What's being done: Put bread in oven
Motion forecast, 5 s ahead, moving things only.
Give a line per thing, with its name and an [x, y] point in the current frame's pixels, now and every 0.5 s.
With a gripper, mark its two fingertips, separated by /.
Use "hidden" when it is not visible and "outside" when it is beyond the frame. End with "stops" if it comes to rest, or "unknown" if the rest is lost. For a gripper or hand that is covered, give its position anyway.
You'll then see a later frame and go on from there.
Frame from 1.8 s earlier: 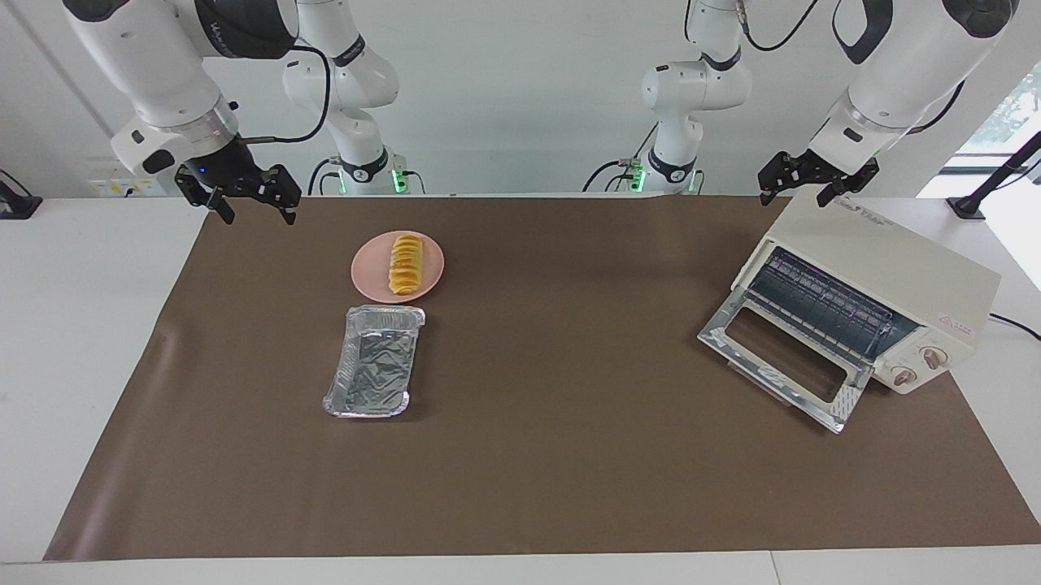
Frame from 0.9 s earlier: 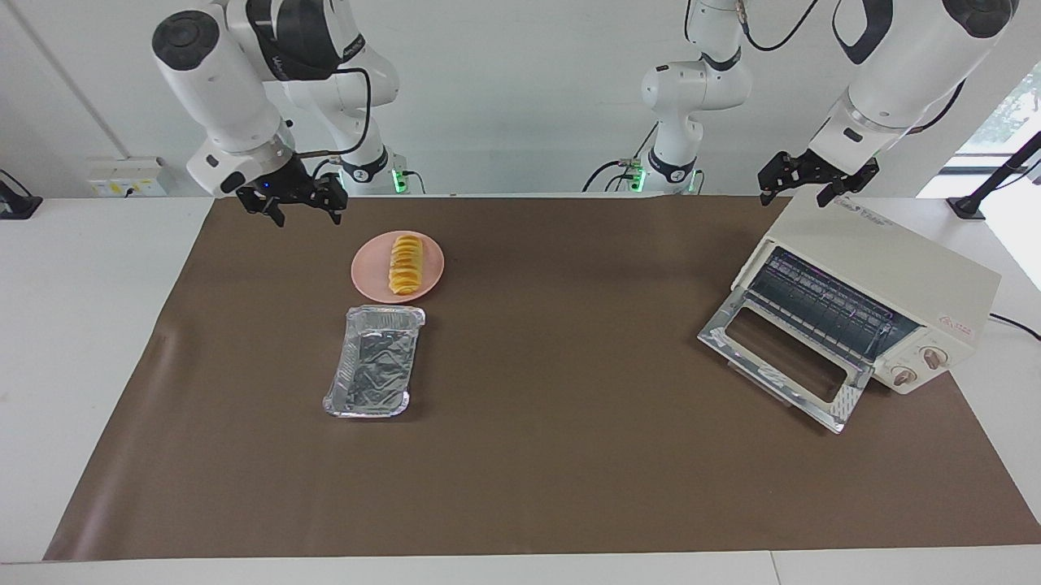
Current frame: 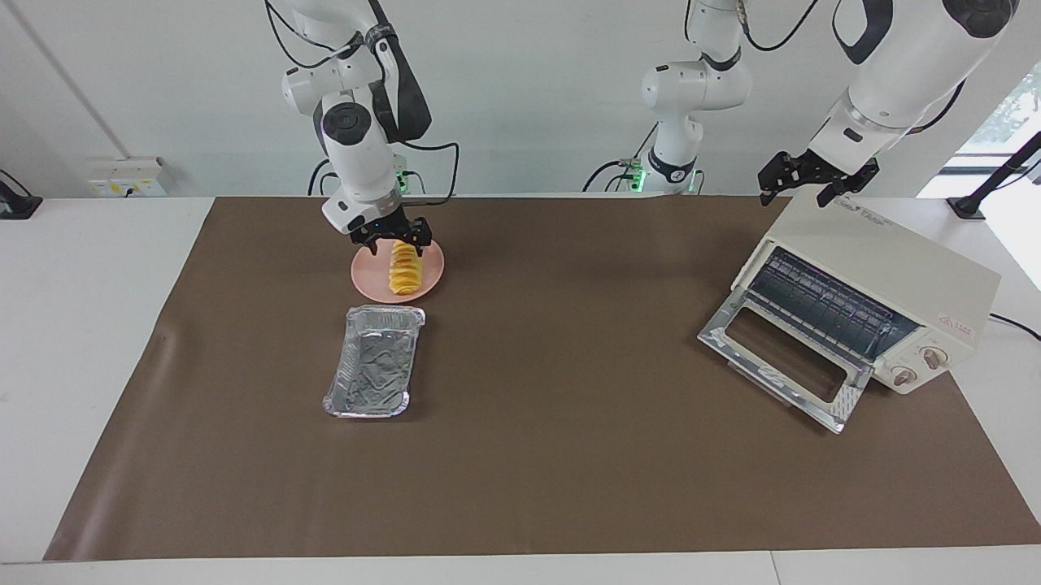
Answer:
ridged yellow bread loaf: [405, 263] [405, 263] [405, 263] [405, 263] [405, 263] [398, 239] [374, 289] [353, 339] [377, 358] [388, 366] [391, 369]
robot's right gripper: [377, 252]/[419, 253] [379, 258]/[418, 260] [383, 259]/[422, 260] [389, 262]/[422, 263] [402, 266]/[411, 266] [396, 238]/[399, 238] [329, 268]/[333, 267] [349, 337]/[354, 337] [384, 361]/[388, 361] [381, 363]/[392, 363] [314, 341]/[361, 341]

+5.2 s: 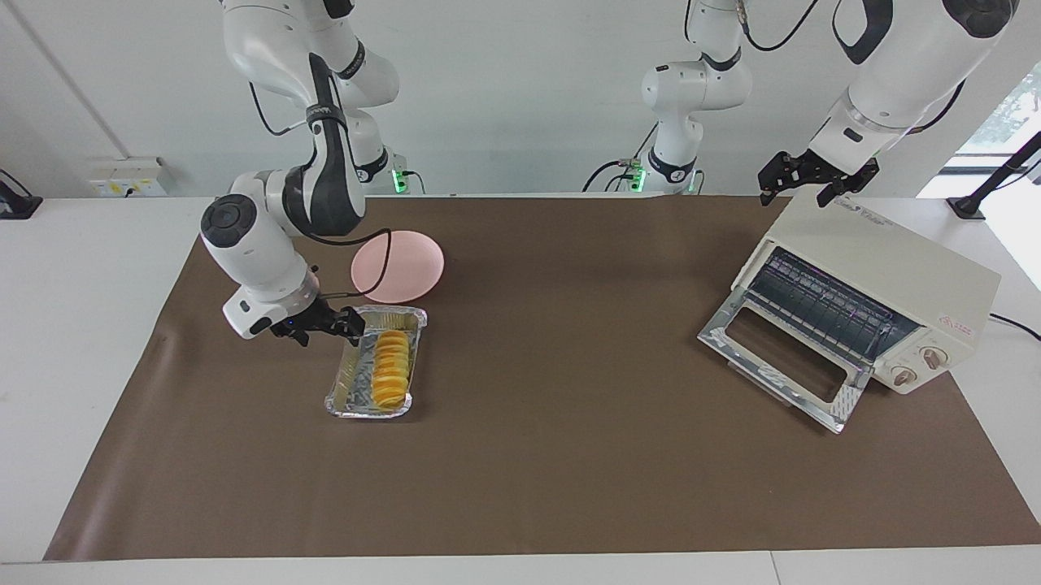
ridged yellow bread loaf: [390, 369] [390, 369] [386, 367] [430, 370] [545, 352] [571, 376] stops
aluminium foil tray: [376, 361] [375, 361] [374, 361] [419, 363] [537, 346] [564, 369] stops
robot's left gripper: [769, 201]/[821, 202] [769, 201]/[821, 202] [769, 201]/[821, 202] [769, 201]/[821, 202] [769, 201]/[821, 202] [769, 201]/[821, 202] [763, 199]/[816, 200] [722, 210]/[777, 210] [615, 272]/[668, 279] [531, 326]/[578, 331] [507, 341]/[552, 345]
robot's right gripper: [307, 342]/[354, 342] [322, 345]/[362, 345] [343, 349]/[346, 349] [379, 346]/[380, 346] [502, 330]/[502, 330] [531, 355]/[531, 355] [521, 353]/[543, 352] [425, 326]/[474, 327] [306, 270]/[359, 273] [237, 245]/[293, 244] [238, 242]/[293, 241]

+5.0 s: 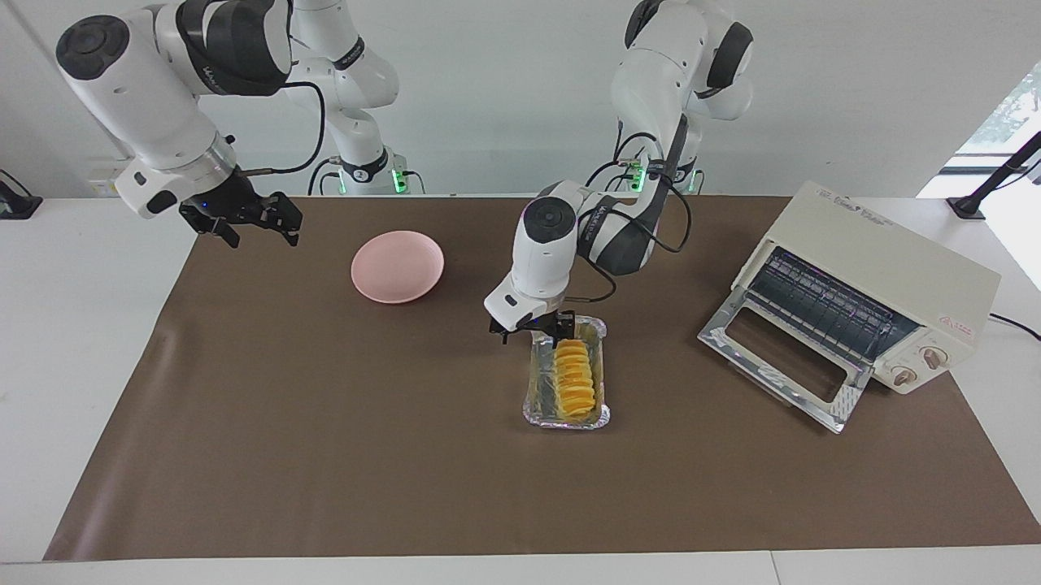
ridged yellow bread loaf: [573, 377] [573, 377] [570, 377] [606, 380] [717, 373] [781, 345] [798, 334] [813, 330] [823, 326] [827, 316] [825, 307]
aluminium foil tray: [566, 372] [566, 372] [565, 372] [604, 377] [712, 371] [774, 345] [801, 330] [817, 327] [829, 324] [831, 314] [827, 306]
robot's left gripper: [507, 341]/[552, 345] [503, 350]/[547, 354] [524, 357]/[532, 357] [559, 359]/[560, 359] [657, 366]/[657, 365] [724, 353]/[725, 353] [766, 347]/[766, 346] [776, 344]/[777, 344] [793, 342]/[793, 341] [796, 330]/[796, 330] [791, 319]/[791, 318]

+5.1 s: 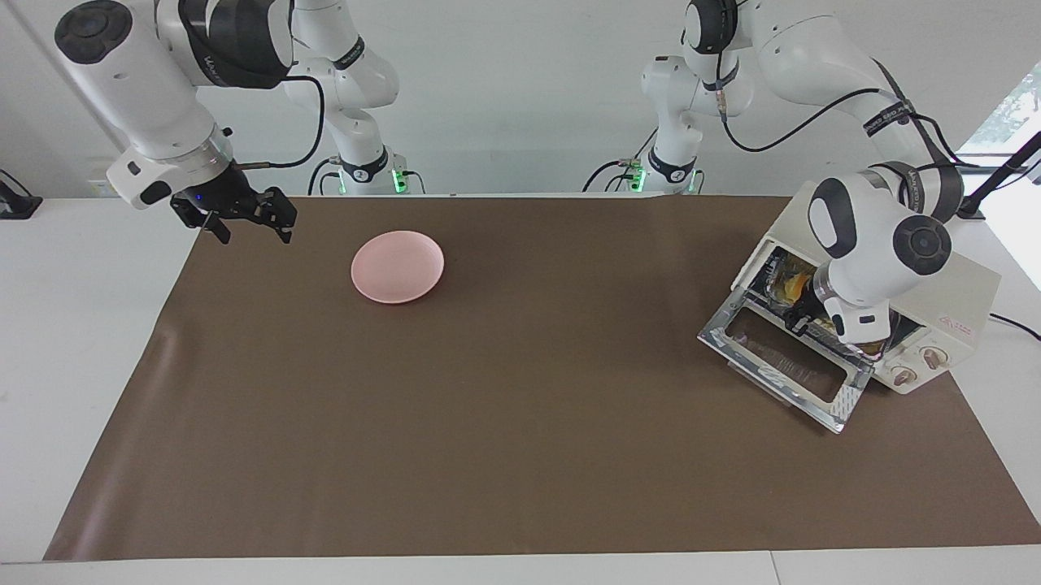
robot's left gripper: [791, 318]/[791, 317] [786, 313]/[786, 312] [781, 325]/[804, 300] [791, 334]/[830, 308] [796, 286]/[848, 276] [777, 247]/[831, 245] [770, 214]/[823, 220] [759, 210]/[813, 217] stops

